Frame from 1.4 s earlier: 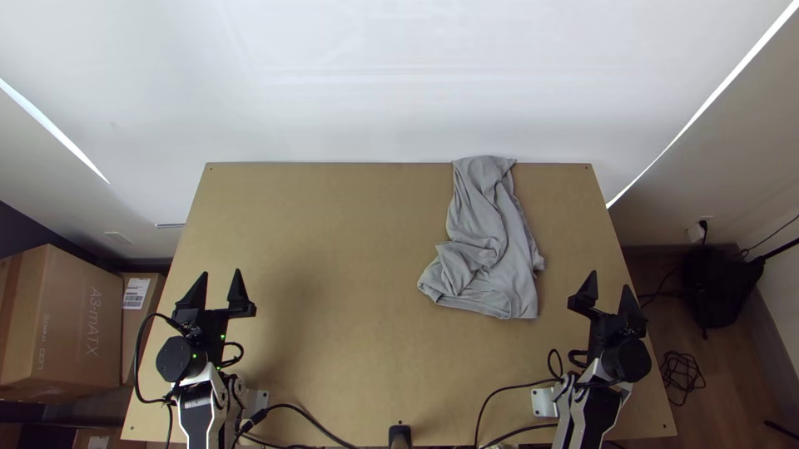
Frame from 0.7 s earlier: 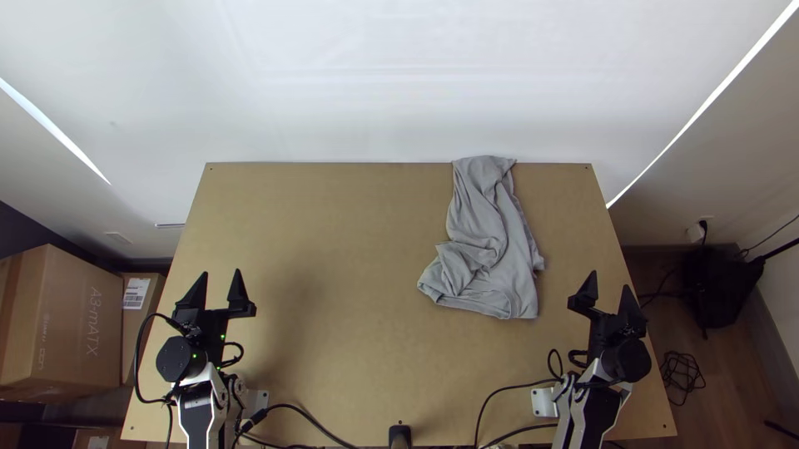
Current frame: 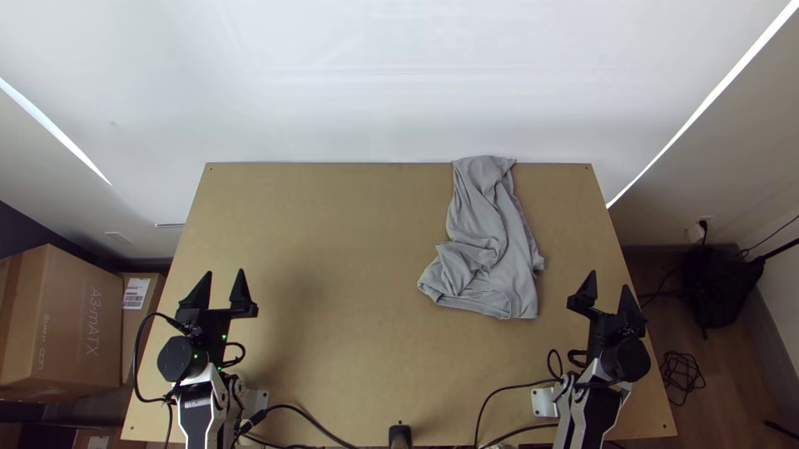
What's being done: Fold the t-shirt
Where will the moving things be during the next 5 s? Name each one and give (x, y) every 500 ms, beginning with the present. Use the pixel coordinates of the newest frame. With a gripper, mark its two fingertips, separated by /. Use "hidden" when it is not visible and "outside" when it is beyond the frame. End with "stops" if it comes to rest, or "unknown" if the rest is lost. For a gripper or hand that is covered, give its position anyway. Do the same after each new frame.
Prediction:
robot's left gripper: (216, 271)/(253, 271) (228, 272)/(260, 271) (227, 271)/(262, 273) (233, 239)/(270, 243) (252, 210)/(290, 217) (253, 214)/(291, 219) (250, 213)/(288, 216) (246, 212)/(284, 214) (245, 211)/(284, 213) (263, 195)/(301, 199) (262, 194)/(299, 199)
robot's right gripper: (591, 269)/(626, 284) (612, 277)/(648, 299) (623, 267)/(665, 287) (609, 238)/(661, 244) (559, 218)/(605, 217) (478, 258)/(515, 260) (443, 290)/(479, 288) (435, 284)/(468, 283) (435, 276)/(467, 274) (437, 283)/(469, 279) (431, 283)/(463, 278)

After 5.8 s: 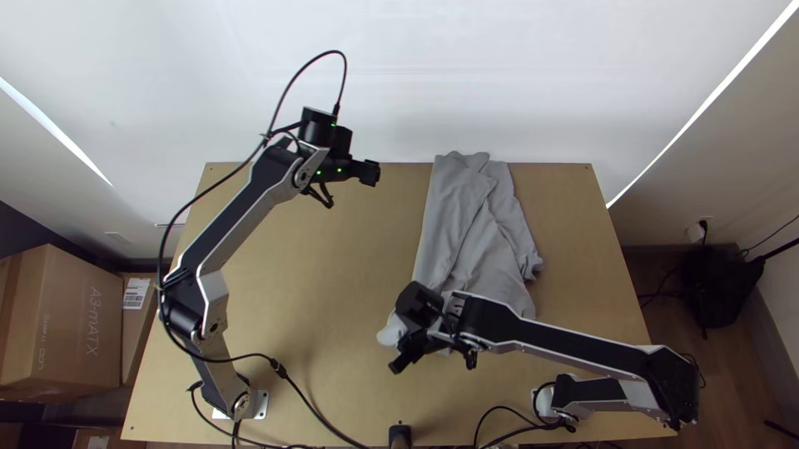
gray t-shirt: (469, 253) (458, 263) (457, 266) (456, 267) (455, 267) (450, 267) (429, 265) (408, 264) (399, 263) stops
robot's left gripper: (356, 166)/(388, 175) (394, 165)/(422, 173) (420, 194)/(445, 204) (425, 203)/(448, 214) (424, 206)/(448, 219) (408, 208)/(433, 219) (337, 206)/(364, 211) (314, 231)/(341, 239) (290, 199)/(318, 205) (336, 193)/(362, 205) (343, 202)/(367, 215)
robot's right gripper: (381, 364)/(408, 337) (364, 385)/(387, 354) (366, 388)/(387, 356) (380, 351)/(400, 318) (411, 294)/(437, 269) (429, 265)/(458, 249) (435, 258)/(464, 244) stops

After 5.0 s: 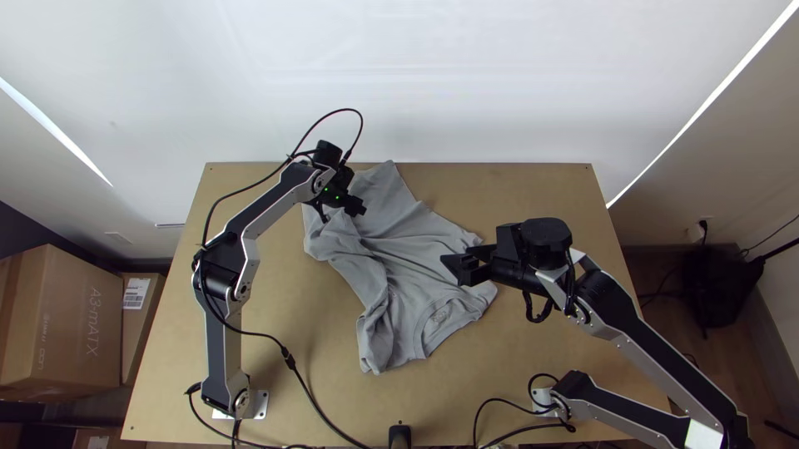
gray t-shirt: (399, 263) (399, 263) (397, 262) (393, 263) (390, 263) (389, 263) (388, 262) (383, 250) (397, 224) (410, 184) (419, 156)
robot's left gripper: (343, 202)/(367, 215) (337, 203)/(361, 217) (307, 183)/(335, 191) (284, 162)/(315, 163) (279, 160)/(311, 160) (279, 159)/(310, 159) (272, 157)/(304, 156) (243, 153)/(277, 150) (207, 129)/(248, 124) (212, 102)/(260, 98) (167, 73)/(225, 67)
robot's right gripper: (436, 257)/(465, 248) (438, 258)/(468, 249) (419, 329)/(445, 305) (392, 377)/(405, 337) (374, 380)/(385, 341) (369, 378)/(381, 341) (362, 373)/(377, 337) (394, 314)/(418, 283) (454, 241)/(486, 223) (515, 155)/(553, 143) (592, 89)/(639, 81)

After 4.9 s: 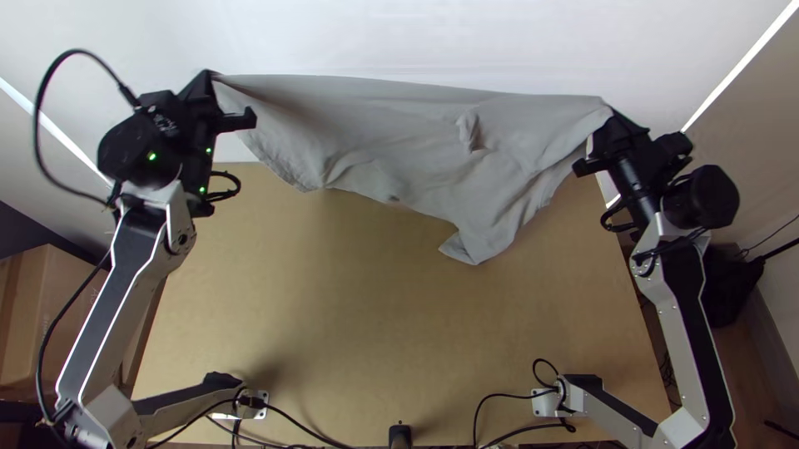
gray t-shirt: (422, 151) (407, 176) (411, 217) (416, 258) (420, 302) (413, 340) (400, 333) (397, 309) (400, 289) (404, 272) (405, 266)
robot's left gripper: (187, 72)/(241, 66) (79, 118)/(142, 110) (20, 158)/(82, 151) (33, 193)/(33, 193) (8, 226)/(8, 226) (7, 263)/(13, 263) (156, 256)/(194, 254) (249, 203)/(249, 203) (283, 193)/(283, 193) (297, 168)/(297, 168) (284, 161)/(311, 154)
robot's right gripper: (575, 99)/(621, 90) (660, 127)/(718, 111) (748, 165)/(796, 140) (731, 226)/(761, 187) (771, 276)/(789, 224) (777, 331)/(792, 269) (566, 255)/(591, 243) (505, 198)/(531, 201) (484, 183)/(507, 192) (481, 154)/(503, 165) (487, 144)/(509, 158)

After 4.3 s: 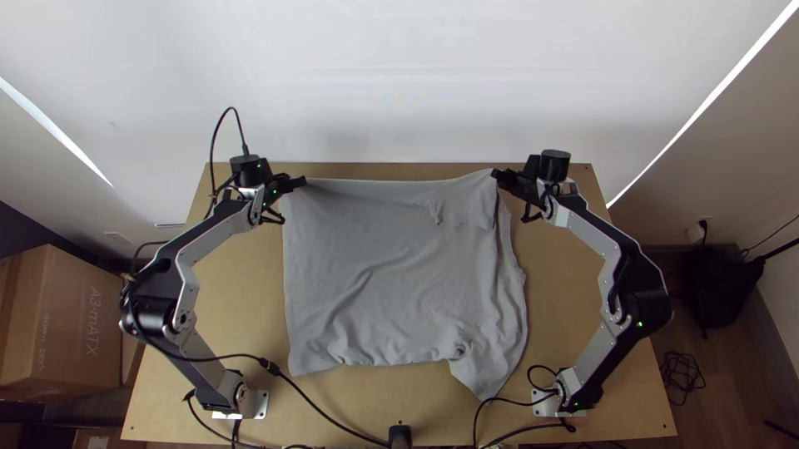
gray t-shirt: (403, 274) (405, 269) (406, 263) stops
robot's left gripper: (292, 177)/(292, 177) (286, 163)/(314, 157) (275, 158)/(302, 149) (245, 143)/(278, 133) (233, 164)/(267, 154) (234, 174)/(268, 163) (232, 178)/(267, 170) (245, 246)/(277, 254) (266, 326)/(291, 345) (284, 339)/(309, 357) (289, 348)/(314, 365)
robot's right gripper: (483, 166)/(505, 177) (482, 144)/(504, 156) (509, 155)/(530, 174) (537, 195)/(563, 217) (528, 284)/(556, 301) (519, 294)/(546, 309) (510, 289)/(537, 300) stops

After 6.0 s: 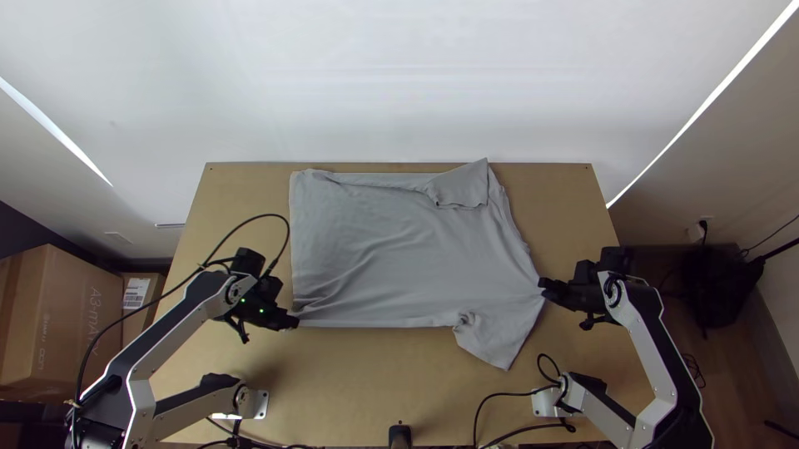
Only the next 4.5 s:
gray t-shirt: (411, 254) (408, 228) (407, 195) (418, 153) (404, 125) (401, 275) (401, 338) (408, 333) (407, 321) (406, 288)
robot's left gripper: (277, 325)/(305, 333) (268, 271)/(299, 276) (231, 184)/(268, 185) (187, 110)/(232, 109) (12, 38)/(75, 22) outside (207, 229)/(247, 231) (254, 236)/(286, 237) (267, 223)/(297, 221) (273, 199)/(301, 197)
robot's right gripper: (529, 286)/(557, 299) (532, 256)/(562, 265) (559, 165)/(593, 170) (593, 76)/(635, 83) (760, 19)/outside outside (557, 207)/(592, 213) (523, 222)/(553, 230) (506, 200)/(534, 210) (498, 178)/(524, 188)

